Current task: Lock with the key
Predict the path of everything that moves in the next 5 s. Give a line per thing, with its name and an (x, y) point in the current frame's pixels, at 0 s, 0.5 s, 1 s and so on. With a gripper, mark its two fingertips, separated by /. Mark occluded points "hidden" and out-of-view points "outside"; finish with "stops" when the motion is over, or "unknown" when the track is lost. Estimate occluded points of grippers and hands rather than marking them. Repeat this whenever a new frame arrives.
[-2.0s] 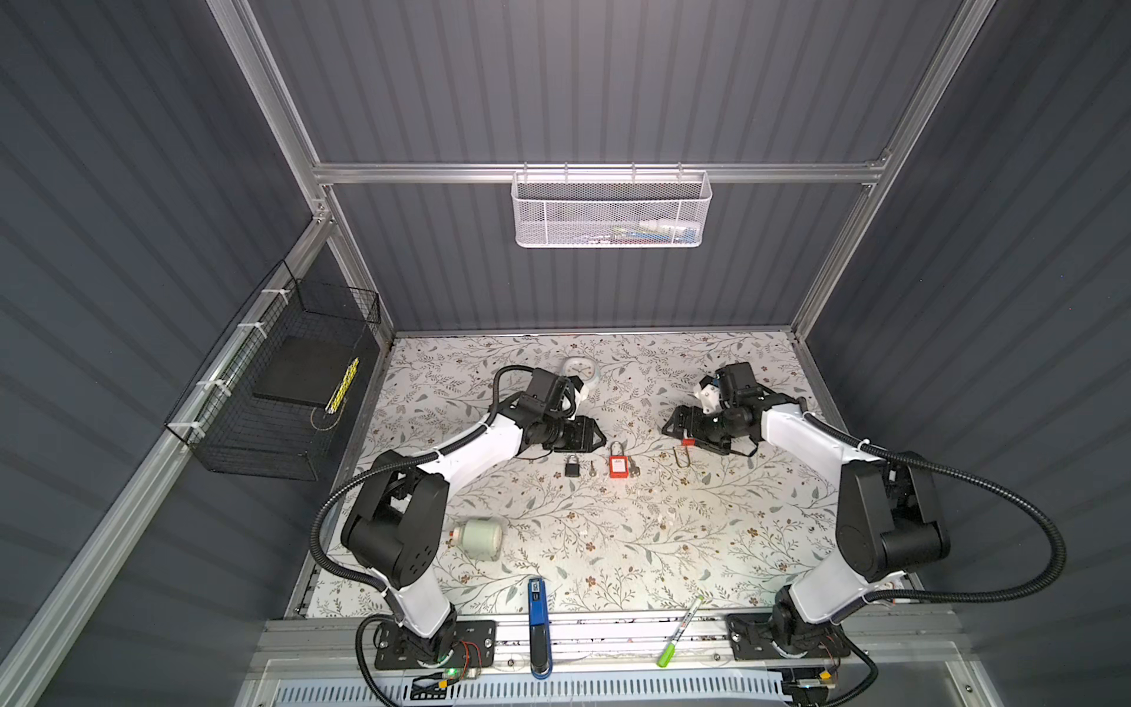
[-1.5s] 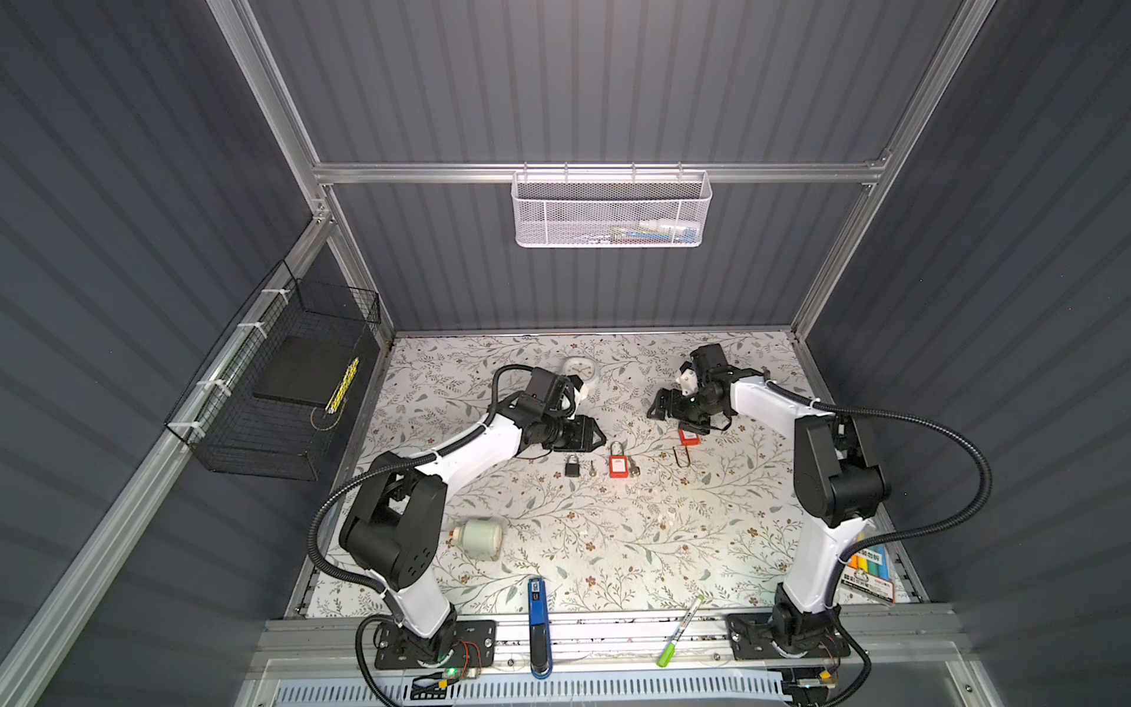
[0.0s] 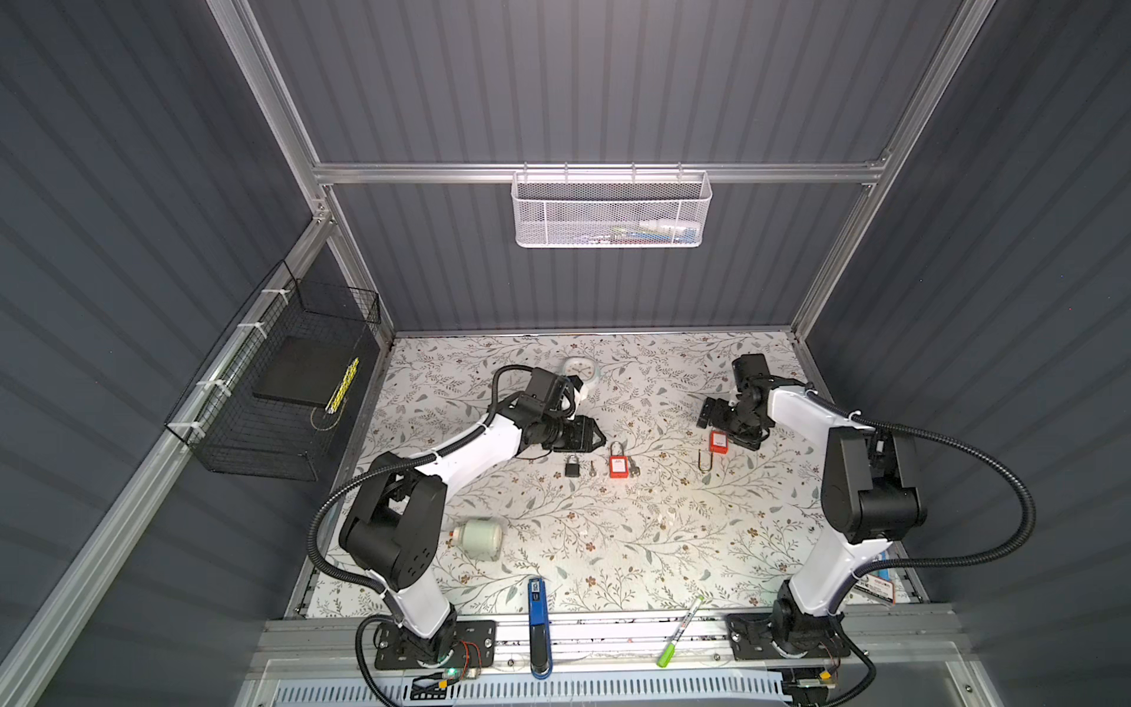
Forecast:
red padlock with long shackle: (714, 447) (691, 437) (686, 432) (687, 432) (687, 445) (686, 452) hidden (622, 442) (614, 438) (609, 430) (604, 403)
robot's left gripper: (586, 441)/(604, 441) (586, 441)/(604, 441) (586, 441)/(605, 441) (586, 441)/(604, 441) (586, 441)/(605, 441) (587, 442)/(605, 441) (599, 435)/(615, 433) (606, 432)/(622, 428) (608, 435)/(621, 432) (613, 433)/(618, 431) (603, 386)/(606, 382)
robot's right gripper: (698, 425)/(734, 441) (664, 426)/(692, 446) (665, 409)/(696, 422) (663, 413)/(696, 420) (665, 442)/(698, 449) (670, 453)/(691, 450) (667, 453)/(682, 450) (624, 454)/(638, 448) (611, 446)/(625, 440) (604, 446)/(623, 435) (639, 412)/(658, 417)

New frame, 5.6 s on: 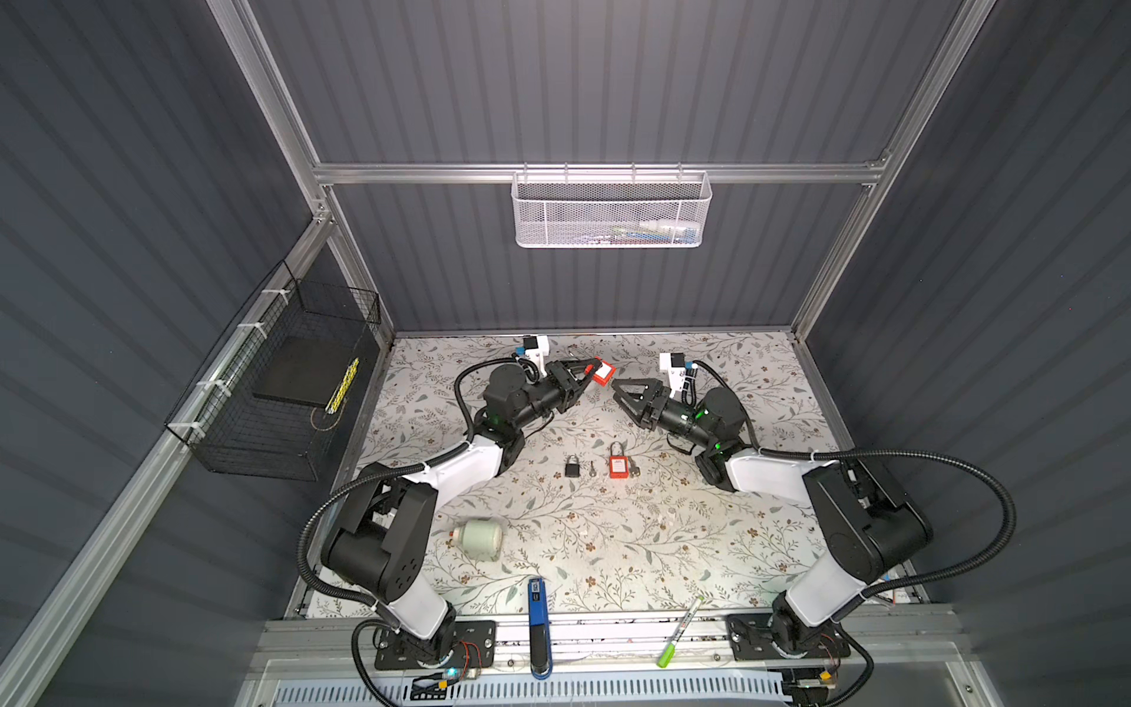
robot's left gripper: (597, 367)/(599, 363) (598, 367)/(599, 363) (598, 366)/(599, 362) (585, 374)/(591, 359) (569, 366)/(575, 352) (573, 363)/(576, 356) (573, 361)/(576, 355) (574, 358)/(574, 358) stops
robot's right gripper: (613, 383)/(614, 395) (604, 368)/(601, 376) (600, 371)/(598, 375) (604, 373)/(603, 377) (608, 388)/(607, 391) (603, 395)/(602, 397) (603, 395)/(602, 398) (602, 392)/(601, 394) (598, 387)/(597, 389) stops

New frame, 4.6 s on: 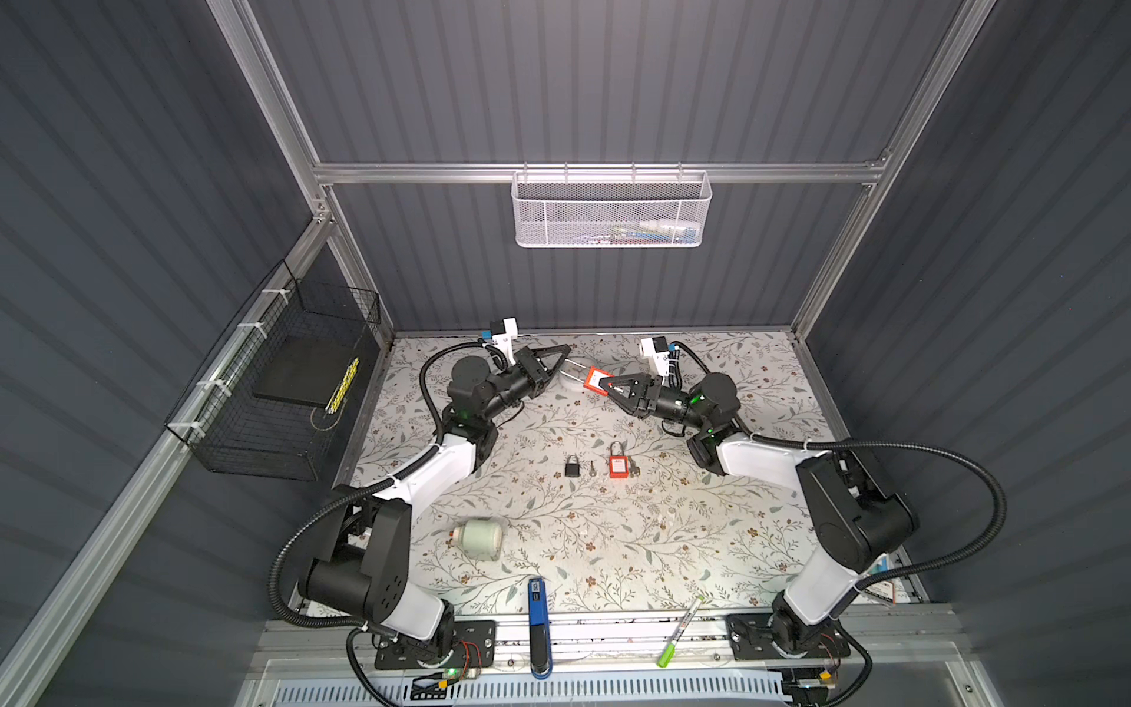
robot's left gripper: (570, 350)/(571, 350) (572, 349)/(572, 348) (576, 344)/(577, 344) (588, 359)/(590, 354) (593, 366)/(595, 361) stops
robot's right gripper: (599, 383)/(598, 386) (599, 381)/(599, 384) (597, 374)/(595, 376) (600, 370)/(600, 372) (598, 372)/(598, 374) (596, 374)/(595, 377) (614, 374)/(612, 382) (614, 386)/(614, 394) (618, 398)/(623, 402) (631, 386)/(634, 387) (621, 380)/(621, 381)

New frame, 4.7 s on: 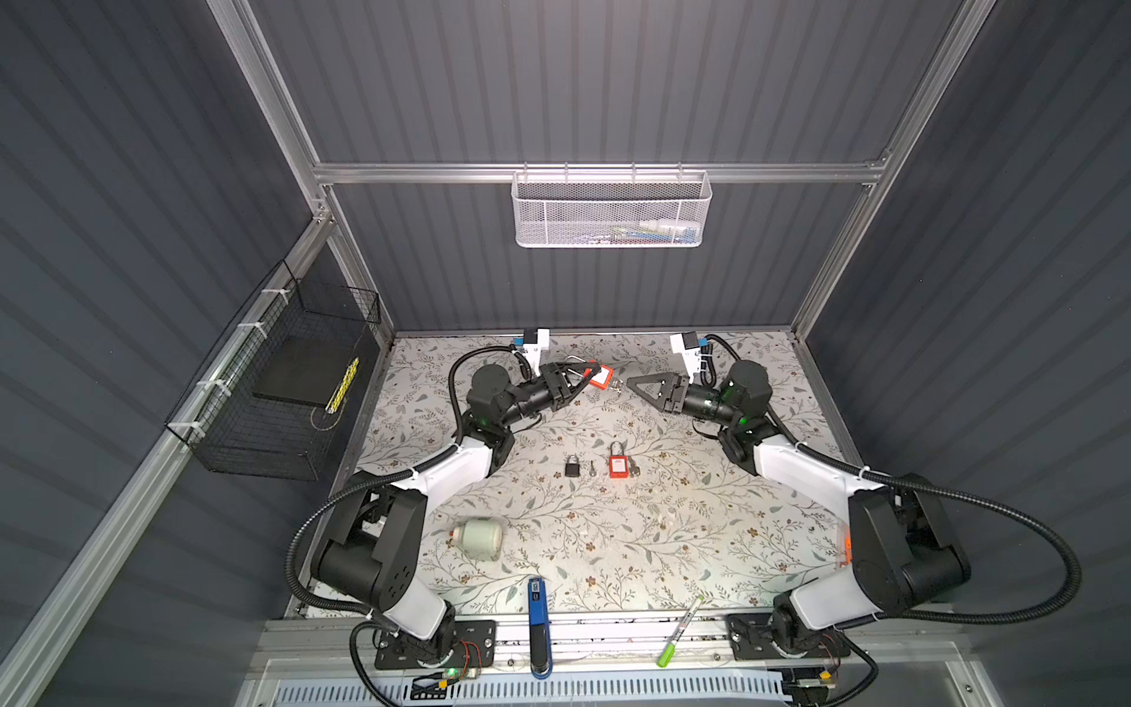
red padlock with long shackle: (599, 375) (598, 375) (601, 377) (605, 381) (601, 376) (620, 401) (645, 439) (659, 461) stops
small silver key: (617, 385) (615, 385) (619, 388) (628, 395) (643, 407) (695, 412) (706, 416) (712, 420) stops
robot's left gripper: (597, 371)/(599, 367) (598, 371)/(599, 367) (598, 370)/(599, 367) (606, 377)/(607, 374) (599, 372)/(601, 369) (620, 398)/(624, 395) (654, 448)/(660, 447) (659, 459)/(665, 459) stops
robot's right gripper: (627, 382)/(628, 384) (619, 380)/(618, 381) (619, 381)/(619, 381) (638, 393)/(638, 393) (655, 404)/(655, 404) (702, 410)/(702, 410) (718, 416)/(719, 417) (717, 420)/(718, 421) stops

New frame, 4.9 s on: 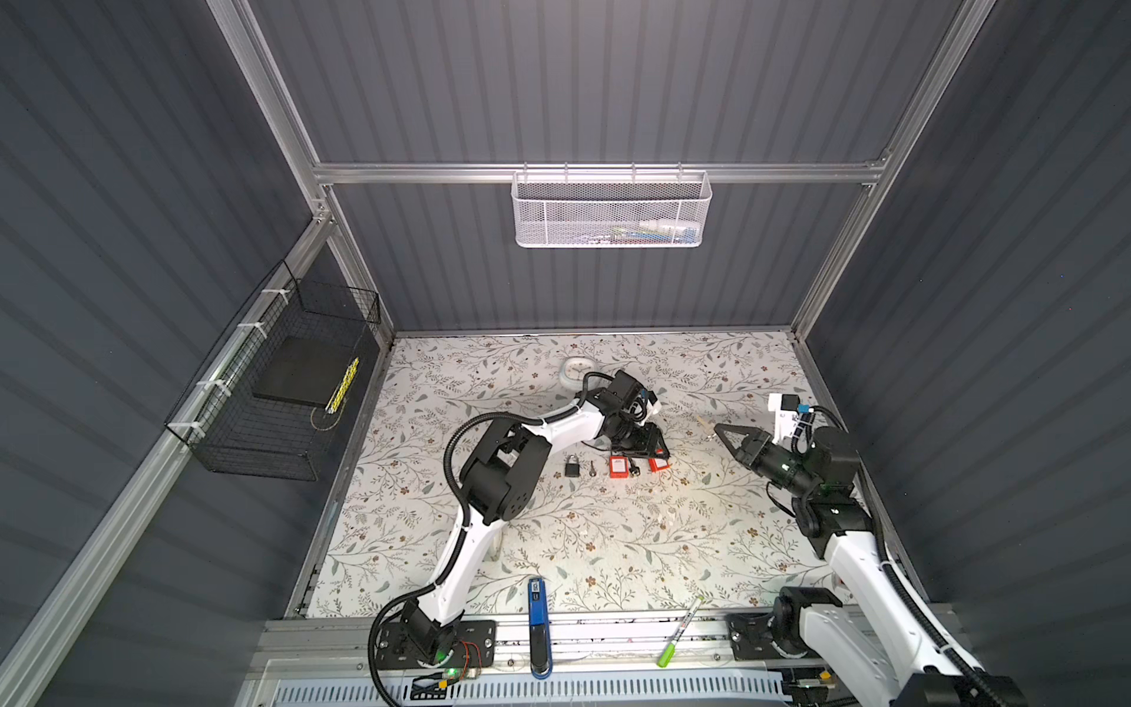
small silver key: (710, 428) (710, 428) (710, 428) (714, 427) (716, 426) (716, 431) (702, 448) (687, 463) stops
robot's left gripper: (655, 457)/(669, 457) (650, 453)/(667, 453) (649, 450)/(665, 451) (663, 438)/(679, 439) (665, 446)/(681, 448) (666, 443)/(682, 444) (648, 421)/(665, 423) (624, 423)/(640, 424) (621, 425)/(638, 425) (619, 426)/(635, 426) (602, 413)/(637, 414)
robot's right gripper: (717, 427)/(718, 428) (717, 429)/(718, 429) (717, 429)/(718, 429) (721, 426)/(721, 427) (722, 426)/(723, 427) (723, 431)/(723, 431) (720, 457)/(721, 457) (697, 464)/(698, 465) (696, 459)/(696, 460) (688, 462)/(689, 464) (694, 441)/(707, 466)

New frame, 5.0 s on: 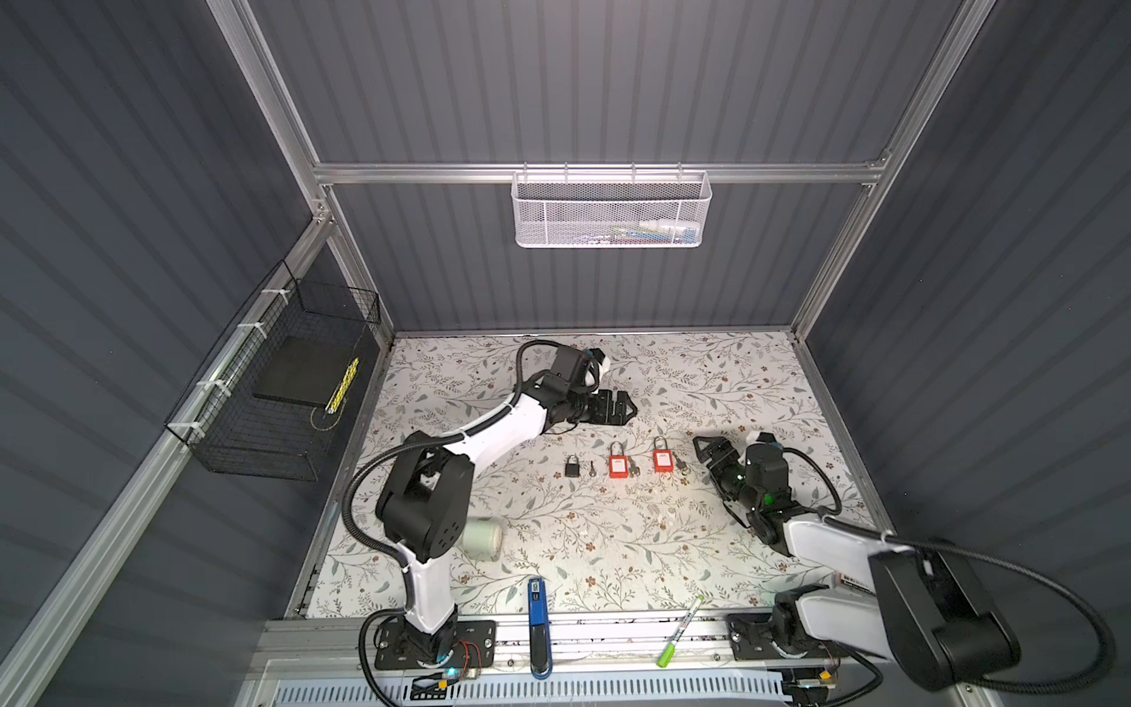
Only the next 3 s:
robot's left gripper: (598, 410)/(634, 411) (501, 392)/(546, 395) (434, 415)/(480, 410) (446, 429)/(490, 427) stops
robot's right gripper: (696, 439)/(711, 464) (736, 415)/(780, 430) (754, 434)/(800, 447) (748, 427)/(792, 436) (739, 414)/(783, 420) stops

